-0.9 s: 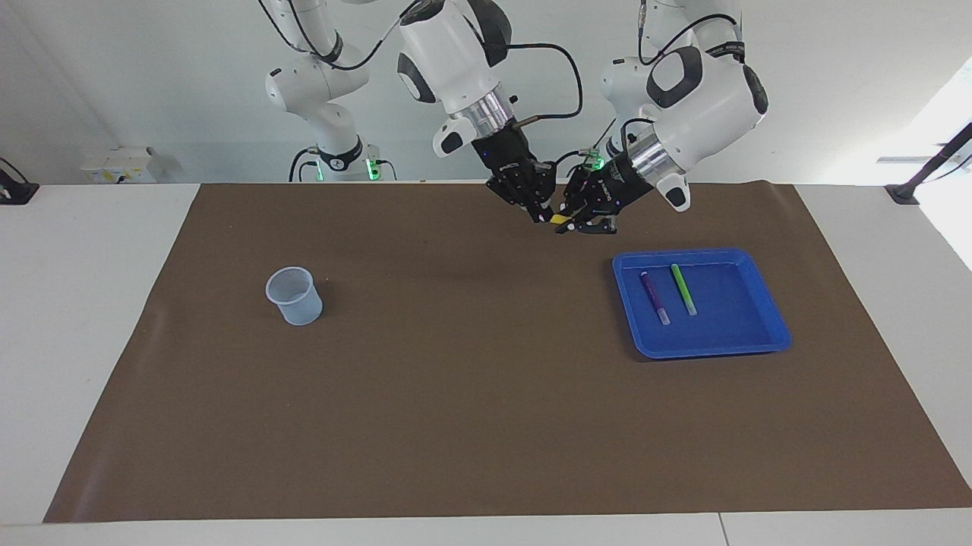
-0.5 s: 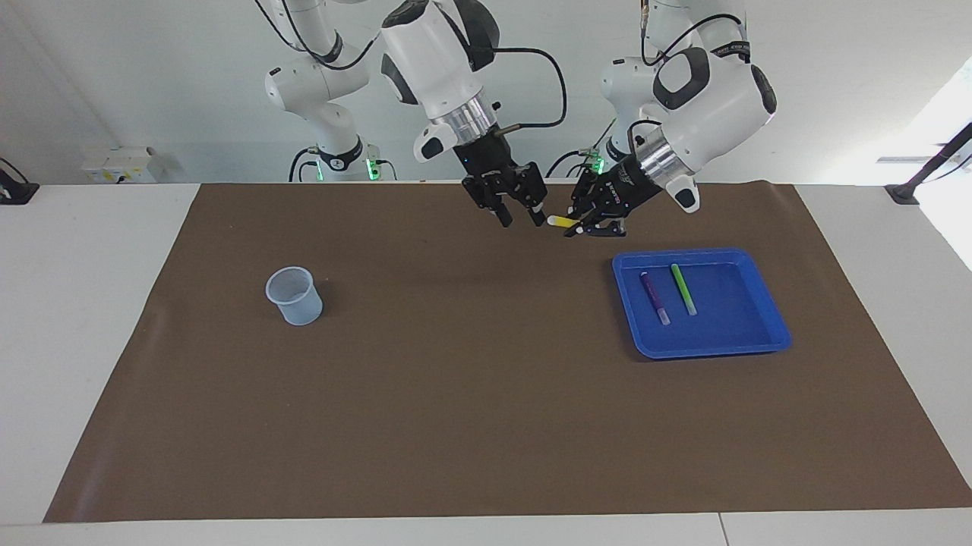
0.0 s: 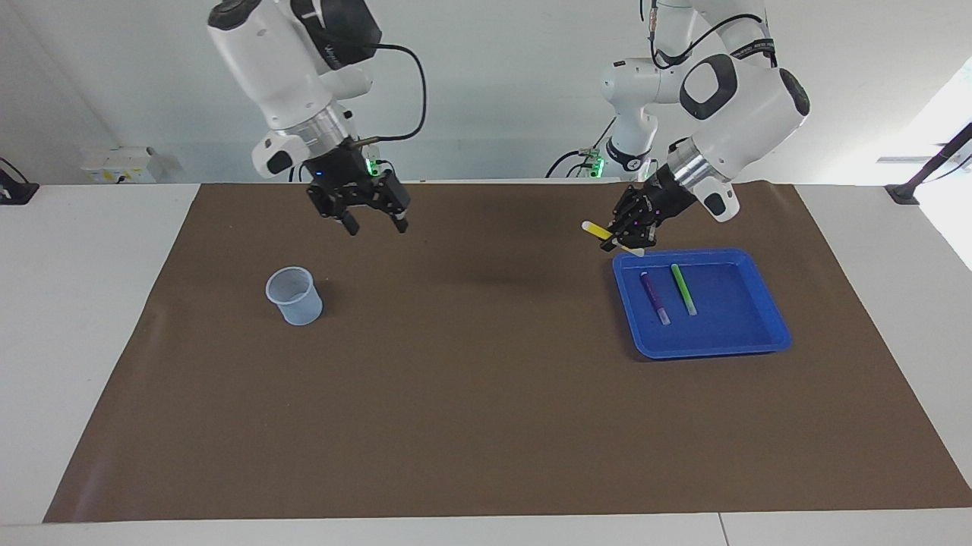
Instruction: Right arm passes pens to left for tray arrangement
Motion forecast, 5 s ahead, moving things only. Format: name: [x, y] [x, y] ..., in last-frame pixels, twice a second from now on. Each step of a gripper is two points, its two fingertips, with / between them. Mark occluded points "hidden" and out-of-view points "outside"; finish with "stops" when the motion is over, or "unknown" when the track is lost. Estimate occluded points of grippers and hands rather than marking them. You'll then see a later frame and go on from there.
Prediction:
yellow pen: [612, 238] [691, 254] [718, 276] [723, 285] [719, 293] stops
robot's left gripper: [607, 249]/[605, 242] [683, 259]/[687, 255] [712, 279]/[718, 278] [716, 288]/[722, 288] [708, 289]/[731, 287] [708, 288]/[744, 285] [710, 274]/[750, 269] [701, 210]/[746, 206] stops
robot's right gripper: [355, 232]/[401, 230] [222, 225]/[278, 226] [187, 229]/[243, 231] [191, 211]/[246, 213] [195, 228]/[248, 229] [187, 220]/[242, 222] stops

